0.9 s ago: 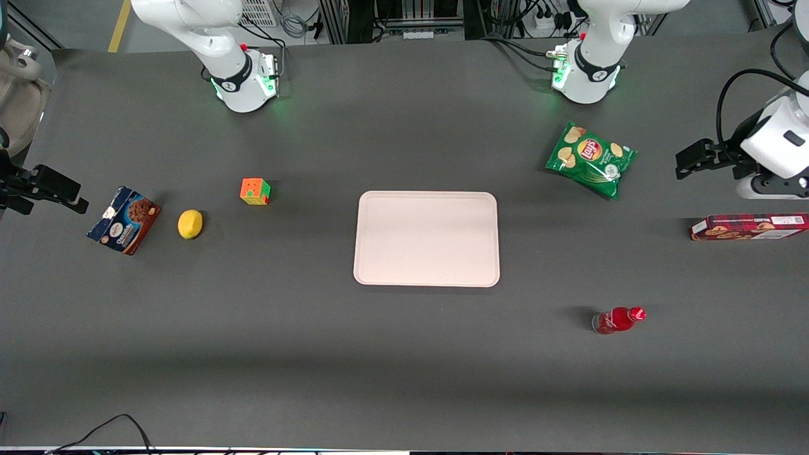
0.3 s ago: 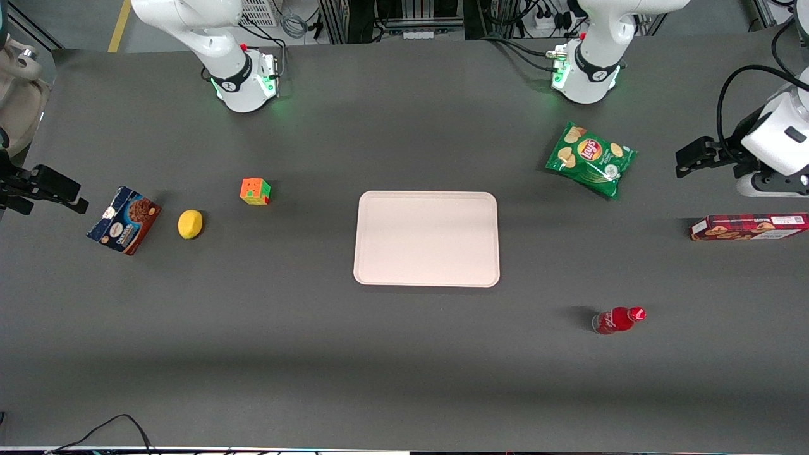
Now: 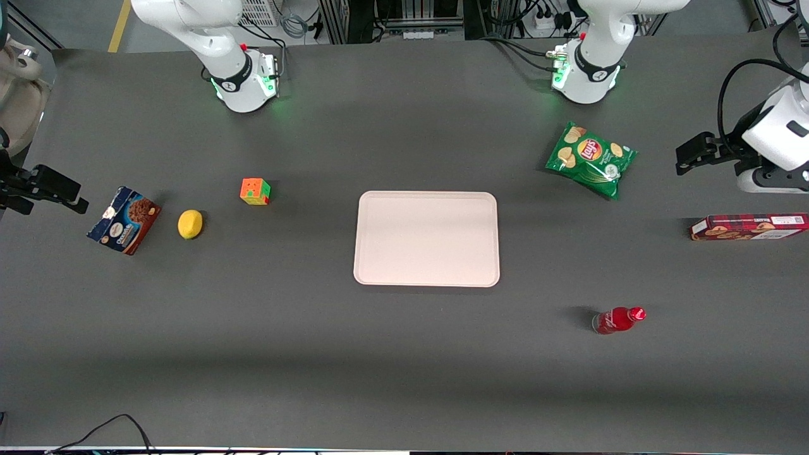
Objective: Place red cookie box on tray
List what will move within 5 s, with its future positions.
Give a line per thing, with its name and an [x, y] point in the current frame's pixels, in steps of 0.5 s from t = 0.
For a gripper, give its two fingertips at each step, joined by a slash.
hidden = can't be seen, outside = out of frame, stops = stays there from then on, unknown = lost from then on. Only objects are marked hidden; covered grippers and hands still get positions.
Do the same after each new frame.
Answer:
red cookie box: [751, 226] [751, 226] [751, 226] [751, 226] [751, 226] [751, 226] [751, 226] [751, 226] [751, 227] [739, 237] [691, 243]
gripper: [679, 171]/[733, 171] [674, 175]/[728, 177] [696, 201]/[741, 226] [739, 206]/[767, 240] [754, 201]/[770, 235] [750, 205]/[760, 237] [748, 204]/[757, 235] [744, 207]/[754, 237] [744, 221]/[747, 232] [735, 231]/[739, 242] [701, 236]/[708, 248]

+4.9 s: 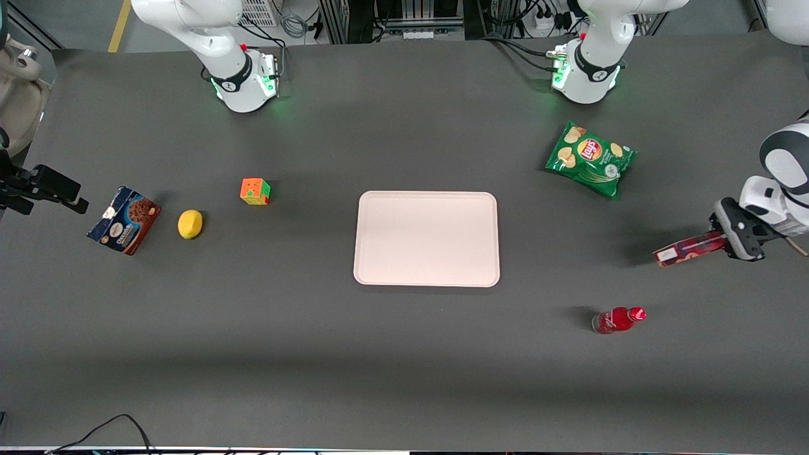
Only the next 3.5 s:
red cookie box: [703, 245] [607, 228] [517, 213] [489, 223] [486, 232] stops
gripper: [706, 236]/[712, 248] [635, 214]/[645, 226] [510, 189]/[523, 194] [479, 224]/[491, 225] [477, 233]/[489, 234] [477, 234]/[488, 234] [473, 235]/[492, 236] [470, 239]/[504, 241]

